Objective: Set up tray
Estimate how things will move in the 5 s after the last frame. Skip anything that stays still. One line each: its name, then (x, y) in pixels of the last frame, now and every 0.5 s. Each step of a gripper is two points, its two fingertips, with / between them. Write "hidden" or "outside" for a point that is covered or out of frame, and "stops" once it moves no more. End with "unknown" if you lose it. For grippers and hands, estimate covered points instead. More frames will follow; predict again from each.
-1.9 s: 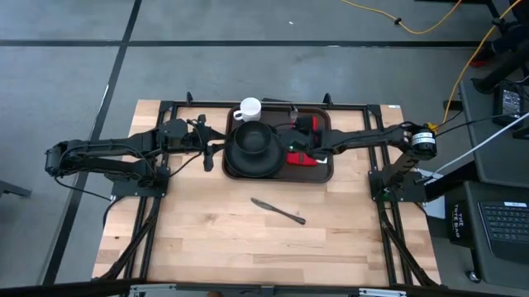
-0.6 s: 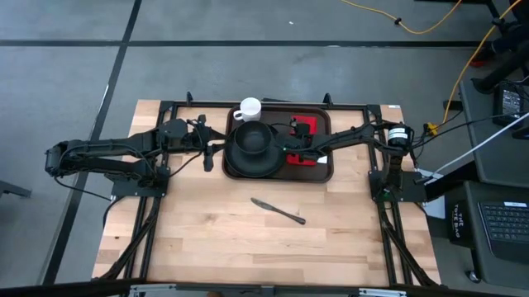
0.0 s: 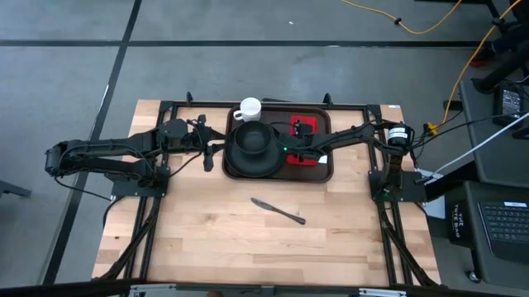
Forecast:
robot's left gripper: (231, 139)/(232, 144) (231, 139)/(232, 144) (231, 139)/(232, 144) (231, 139)/(232, 144) (231, 139)/(232, 144) (231, 139)/(232, 144) (231, 138)/(232, 143) (232, 144)/(233, 149) (235, 159)/(235, 164) (244, 177)/(242, 183) (245, 180)/(244, 185)
robot's right gripper: (295, 139)/(296, 139) (295, 139)/(296, 139) (294, 139)/(295, 139) (294, 138)/(296, 139) (293, 133)/(294, 133) (292, 127)/(293, 127) (292, 139)/(292, 138) (288, 178)/(288, 177) (299, 203)/(299, 203) (300, 221)/(301, 221) (304, 227)/(304, 226)

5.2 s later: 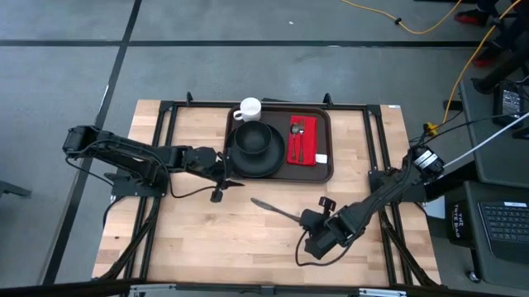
robot's left gripper: (246, 180)/(244, 185) (247, 180)/(245, 187) (248, 189)/(246, 199) (254, 197)/(252, 206) stops

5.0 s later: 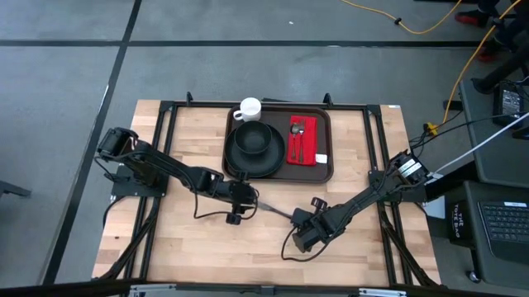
metal table knife: (277, 211) (277, 213) (277, 214) (277, 214) (277, 214) (277, 214) (273, 212) (267, 207) (260, 201) (258, 199) (257, 195)
robot's left gripper: (256, 198)/(254, 207) (258, 202)/(256, 211) (259, 201)/(257, 210) (254, 202)/(253, 211) (255, 203)/(253, 209) (254, 205)/(253, 208) (252, 204)/(251, 207) (247, 197)/(246, 201) (244, 191)/(243, 195) (242, 191)/(240, 195) (242, 187)/(241, 190)
robot's right gripper: (305, 223)/(305, 223) (302, 225)/(302, 225) (302, 225)/(302, 225) (301, 225)/(301, 225) (301, 225)/(301, 225) (301, 225)/(301, 225) (296, 229)/(297, 227) (290, 227)/(290, 226) (294, 218)/(294, 217) (285, 208)/(286, 208) (276, 198)/(276, 195)

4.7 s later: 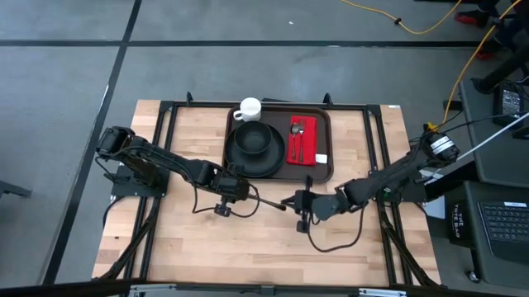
metal table knife: (258, 199) (257, 193) (255, 187) stops
robot's left gripper: (241, 191)/(240, 195) (240, 185)/(239, 189) (237, 180)/(236, 184) (236, 179)/(236, 183) (237, 180)/(236, 183) (239, 179)/(239, 183) (240, 179)/(239, 183) (240, 179)/(239, 183) (240, 180)/(238, 187) (235, 175)/(234, 182) (225, 171)/(225, 175)
robot's right gripper: (282, 204)/(282, 203) (272, 195)/(272, 190) (260, 191)/(262, 183) (259, 189)/(260, 181) (257, 190)/(258, 182) stops

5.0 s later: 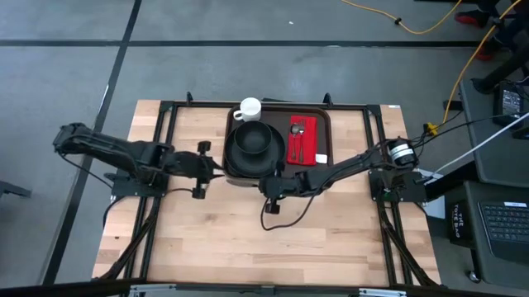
metal table knife: (255, 183) (255, 178) (265, 169) (284, 154) (296, 140) (303, 133) (307, 133) (309, 138) (309, 140) stops
robot's right gripper: (260, 188)/(260, 186) (261, 184)/(261, 182) (267, 178)/(268, 175) (288, 159)/(290, 158) (300, 144)/(302, 144) (300, 132)/(303, 131) (306, 137)/(308, 137) (309, 139)/(311, 139) (308, 143)/(310, 144) stops

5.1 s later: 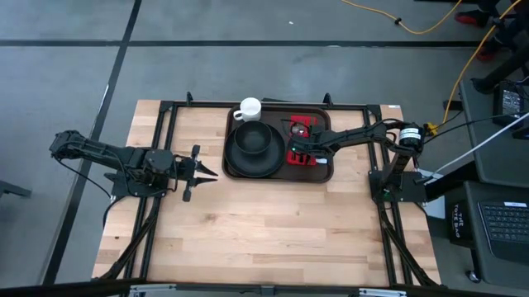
robot's left gripper: (218, 176)/(218, 180) (218, 176)/(218, 180) (218, 176)/(218, 180) (215, 177)/(215, 178) (208, 172)/(208, 172) (210, 159)/(210, 160) (208, 148)/(208, 148) (207, 143)/(207, 143) stops
robot's right gripper: (308, 143)/(311, 144) (309, 142)/(312, 142) (310, 142)/(312, 141) (308, 153)/(308, 153) (303, 169)/(303, 169) (303, 164)/(303, 164) (313, 156)/(313, 156) (324, 163)/(324, 163) (327, 170)/(327, 169) (326, 172)/(326, 170) (332, 176)/(332, 174)

